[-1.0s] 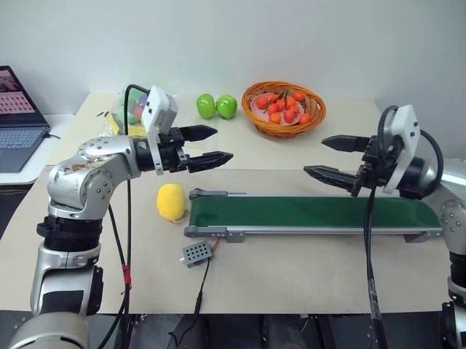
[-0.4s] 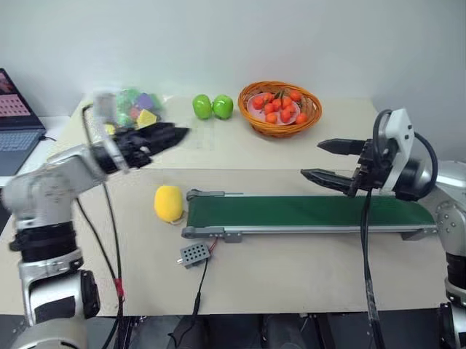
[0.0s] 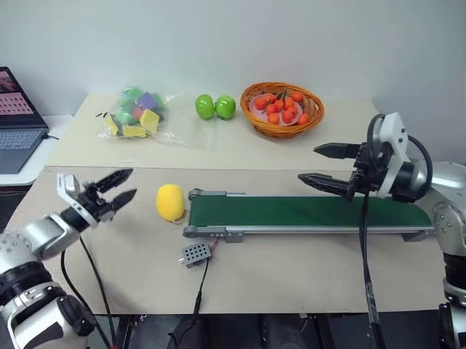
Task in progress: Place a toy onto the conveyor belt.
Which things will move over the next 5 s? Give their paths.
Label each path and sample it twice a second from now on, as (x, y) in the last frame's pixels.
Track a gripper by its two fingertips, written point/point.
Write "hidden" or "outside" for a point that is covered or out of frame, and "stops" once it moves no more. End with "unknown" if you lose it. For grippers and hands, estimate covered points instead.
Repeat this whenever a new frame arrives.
yellow plush bee toy: (171, 202) (171, 202) (173, 201) (146, 171) (158, 140) (201, 161) (229, 201) (238, 206) (280, 207) (321, 207) hidden
left gripper: (133, 169)/(137, 189) (157, 194)/(159, 216) (170, 196)/(165, 216) (145, 170)/(143, 184) (159, 147)/(157, 158) (190, 161)/(196, 169) (224, 198)/(218, 208) (220, 182)/(221, 214) (199, 176)/(206, 203) (198, 157)/(209, 183) (199, 149)/(213, 173)
right gripper: (313, 151)/(297, 176) (316, 150)/(301, 176) (320, 151)/(304, 178) (321, 151)/(304, 177) (320, 148)/(303, 175) (317, 150)/(301, 176) (307, 165)/(296, 193) (312, 163)/(299, 192) (316, 164)/(304, 193) (318, 156)/(305, 184) (318, 154)/(303, 181)

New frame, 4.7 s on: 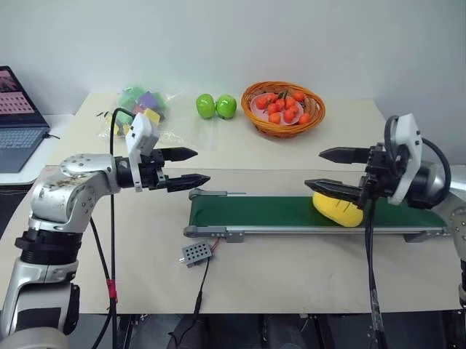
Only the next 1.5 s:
left gripper: (198, 153)/(211, 177) (200, 145)/(215, 170) (202, 137)/(218, 162) (204, 131)/(221, 156)

